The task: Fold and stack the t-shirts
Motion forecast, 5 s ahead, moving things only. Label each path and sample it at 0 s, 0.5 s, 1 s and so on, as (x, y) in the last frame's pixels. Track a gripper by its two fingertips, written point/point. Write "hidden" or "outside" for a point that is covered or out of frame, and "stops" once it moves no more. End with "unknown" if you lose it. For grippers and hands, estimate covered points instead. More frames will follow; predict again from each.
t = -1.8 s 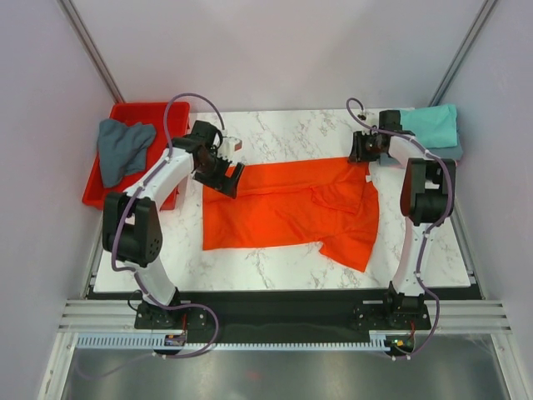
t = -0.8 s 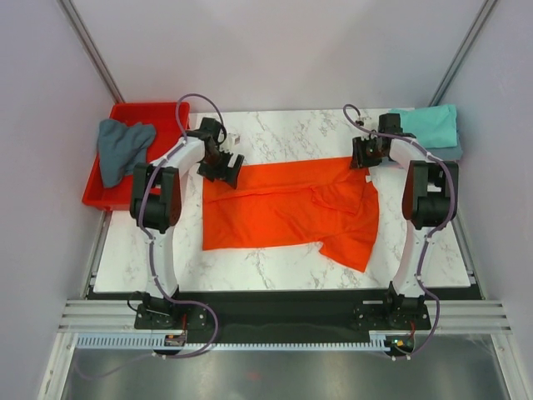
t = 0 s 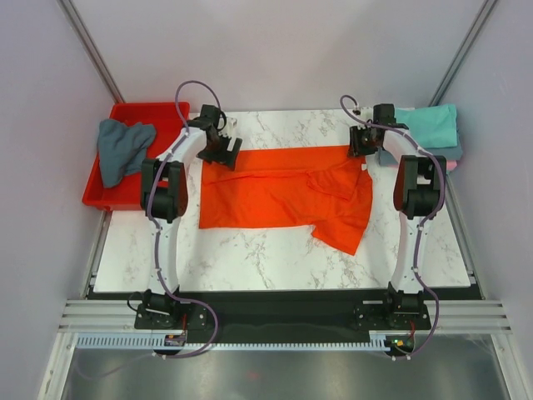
robot's left gripper: (212, 162)/(233, 168) (237, 137)/(260, 151) (213, 163)/(236, 168) (215, 189)/(237, 194) (217, 192)/(238, 196) (217, 193)/(239, 197) (218, 192)/(239, 196) (195, 218)/(218, 220) (193, 224)/(212, 223) (197, 225)/(212, 223) (199, 226)/(207, 225)
robot's right gripper: (349, 156)/(355, 155) (358, 138)/(365, 133) (353, 227)/(355, 219) (359, 257)/(357, 249) (354, 263)/(352, 256) (352, 259)/(348, 252) (351, 254)/(350, 252) (350, 247)/(350, 247) (351, 244)/(351, 244) stops

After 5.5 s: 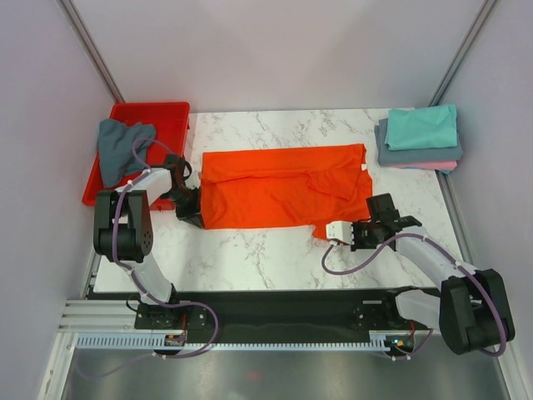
orange t-shirt: (291, 191) (289, 185) (287, 178) (287, 173) (291, 168) (290, 168) (288, 169) (287, 169) stops
robot's left gripper: (203, 226)/(203, 226) (204, 213)/(204, 213) (204, 195)/(204, 195) (207, 184)/(207, 184) (206, 170)/(206, 170) (192, 171)/(213, 171) (197, 160)/(219, 161) (209, 166)/(226, 166) (214, 174)/(230, 176) (227, 204)/(244, 211) (225, 160)/(244, 168)
robot's right gripper: (351, 240)/(351, 240) (351, 202)/(351, 202) (350, 176)/(350, 176) (348, 148)/(348, 148) (342, 128)/(342, 128) (337, 129)/(339, 128) (339, 118)/(354, 110) (338, 158)/(349, 160) (332, 155)/(341, 158) (328, 134)/(339, 136) (343, 117)/(353, 122)

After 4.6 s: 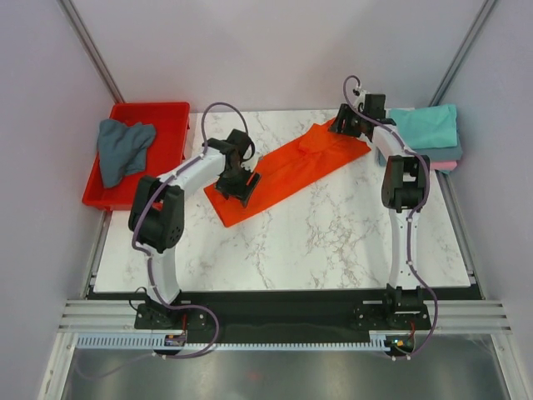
orange t-shirt: (286, 173) (285, 173) (283, 173) (283, 171) (290, 180) (294, 188) (296, 194) stops
robot's left gripper: (228, 198)/(245, 206) (219, 157)/(237, 163) (208, 174)/(225, 177) (221, 191)/(223, 191) (251, 218)/(251, 218) (270, 234)/(270, 234) (271, 237)/(286, 250) (243, 215)/(262, 227) (252, 228)/(270, 225) (254, 254)/(270, 245) (257, 261)/(269, 254)
robot's right gripper: (329, 130)/(340, 132) (348, 129)/(357, 135) (341, 154)/(349, 163) (336, 145)/(345, 151) (324, 136)/(333, 140) (312, 136)/(321, 139) (310, 134)/(320, 137) (340, 152)/(349, 159) (330, 226)/(339, 235) (323, 256)/(332, 265) (318, 258)/(326, 266)

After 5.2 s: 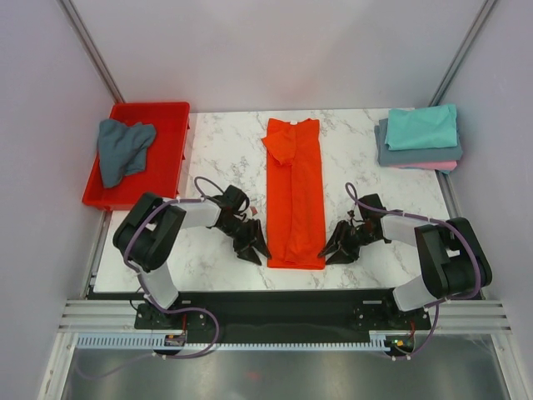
orange t-shirt: (296, 194) (295, 193) (295, 189) (294, 167) (293, 160) stops
robot's left gripper: (261, 263)/(271, 257) (267, 263)/(272, 260) (273, 252)/(273, 252) (270, 198)/(270, 198) (271, 164)/(271, 164) (259, 155)/(275, 152) (252, 190)/(268, 185) (259, 206)/(273, 198) (268, 203)/(276, 196) (271, 201)/(271, 201) (269, 179)/(269, 179)
robot's right gripper: (318, 256)/(325, 262) (317, 259)/(322, 263) (318, 253)/(318, 253) (320, 193)/(320, 193) (315, 160)/(315, 160) (315, 151)/(321, 154) (323, 185)/(331, 191) (319, 196)/(326, 203) (312, 194)/(317, 199) (313, 197)/(313, 197) (317, 176)/(317, 176)

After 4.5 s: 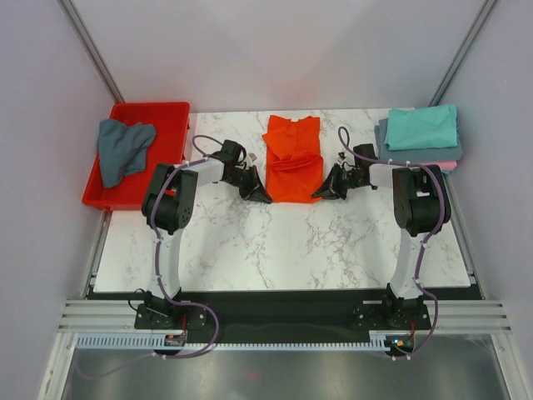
orange t-shirt: (293, 159) (291, 159) (290, 158) (291, 158) (291, 150) (291, 148) (291, 148) (291, 149) (291, 155) (291, 161) (290, 165)
robot's left gripper: (271, 201)/(271, 201) (270, 180)/(270, 180) (266, 199)/(266, 199) (270, 145)/(270, 145) (268, 139)/(268, 139) (254, 132)/(275, 130) (244, 155)/(266, 154) (243, 150)/(260, 149) (258, 168)/(271, 161) (263, 170)/(273, 160) (266, 165)/(276, 156)
robot's right gripper: (313, 197)/(313, 197) (317, 177)/(317, 177) (315, 187)/(315, 187) (307, 143)/(307, 143) (303, 131)/(303, 131) (302, 109)/(309, 115) (305, 127)/(309, 136) (293, 135)/(297, 142) (294, 143)/(299, 151) (290, 151)/(296, 159) (287, 155)/(294, 164)

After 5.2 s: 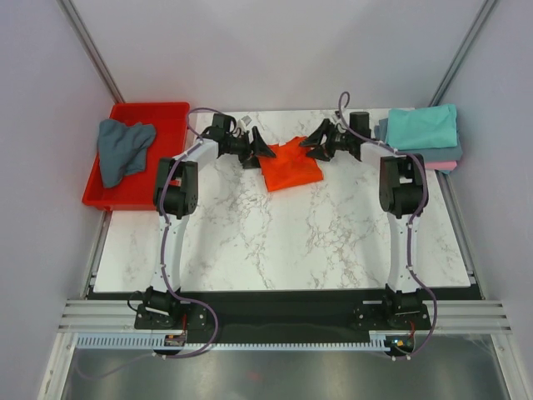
orange t-shirt: (291, 165) (290, 165) (289, 166) (287, 166) (284, 166) (280, 167) (295, 159) (332, 144) (359, 136) (382, 129) (398, 124)
robot's left gripper: (266, 166)/(276, 157) (262, 166)/(273, 159) (261, 166)/(272, 159) (260, 166)/(271, 159) (259, 165)/(271, 158) (257, 164)/(269, 158) (241, 154)/(259, 151) (243, 159)/(261, 157) (251, 162)/(268, 162) (259, 165)/(276, 165) (265, 168)/(282, 169)
robot's right gripper: (301, 146)/(307, 155) (323, 144)/(329, 153) (310, 149)/(316, 157) (301, 153)/(306, 160) (299, 155)/(304, 161) (295, 165)/(295, 165) (314, 150)/(314, 150) (345, 131)/(345, 131) (364, 123)/(364, 123) (400, 111)/(400, 111) (425, 106)/(425, 106)

